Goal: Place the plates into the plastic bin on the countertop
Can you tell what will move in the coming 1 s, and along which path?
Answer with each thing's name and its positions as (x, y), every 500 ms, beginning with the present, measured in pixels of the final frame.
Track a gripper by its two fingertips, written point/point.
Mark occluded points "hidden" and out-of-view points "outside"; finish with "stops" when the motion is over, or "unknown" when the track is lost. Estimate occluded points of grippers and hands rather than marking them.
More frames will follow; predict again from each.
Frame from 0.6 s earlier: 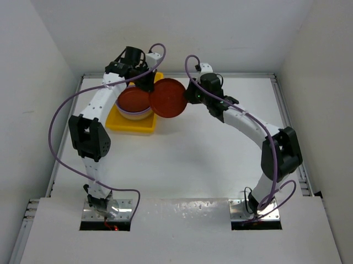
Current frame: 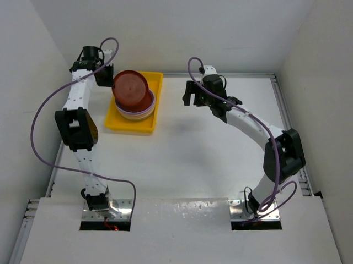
dark red plate: (130, 88) (134, 94) (136, 98)
robot's left gripper: (115, 86)/(115, 86) (114, 93)/(120, 93) (91, 91)/(101, 91)
robot's right gripper: (185, 97)/(200, 96) (187, 99)/(203, 98) (216, 103)/(234, 106)

